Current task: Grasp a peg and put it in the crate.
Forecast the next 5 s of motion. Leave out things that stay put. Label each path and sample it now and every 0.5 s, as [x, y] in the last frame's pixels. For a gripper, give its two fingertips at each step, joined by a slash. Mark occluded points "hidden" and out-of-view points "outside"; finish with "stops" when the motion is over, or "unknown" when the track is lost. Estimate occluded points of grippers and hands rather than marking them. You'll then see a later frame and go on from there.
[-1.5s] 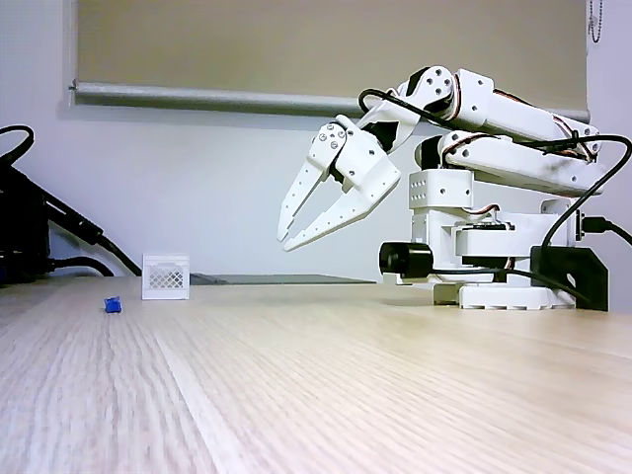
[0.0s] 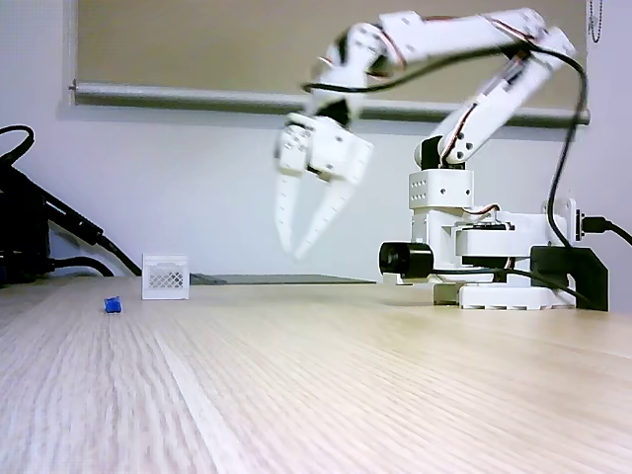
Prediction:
blue peg: [113, 305] [113, 305] [113, 305] [124, 305] [135, 304] [146, 304] [182, 254] [171, 196] [157, 217] [164, 260] [167, 276]
gripper: [295, 264]/[294, 264] [215, 265]/[214, 265] [135, 264]/[122, 262] [139, 299]/[108, 296] [130, 311]/[98, 308] [146, 309]/[139, 308] [187, 266]/[183, 263] [174, 207]/[171, 207] [161, 226]/[158, 226] [172, 252]/[168, 252] [174, 242]/[172, 242]

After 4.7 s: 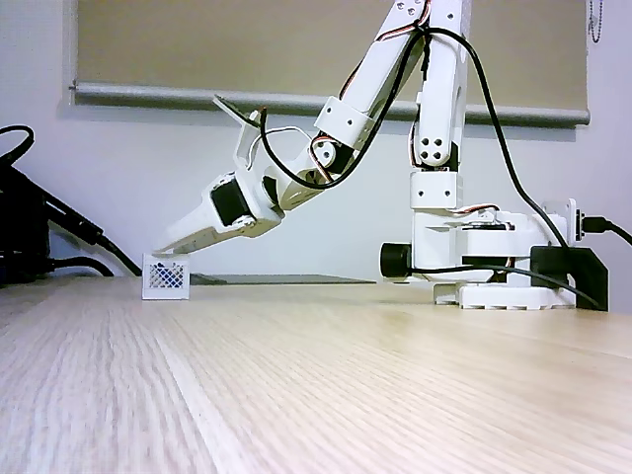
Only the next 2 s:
gripper: [173, 253]/[159, 252] [168, 221]/[168, 221] [199, 195]/[199, 195] [257, 176]/[257, 176] [281, 247]/[280, 246]

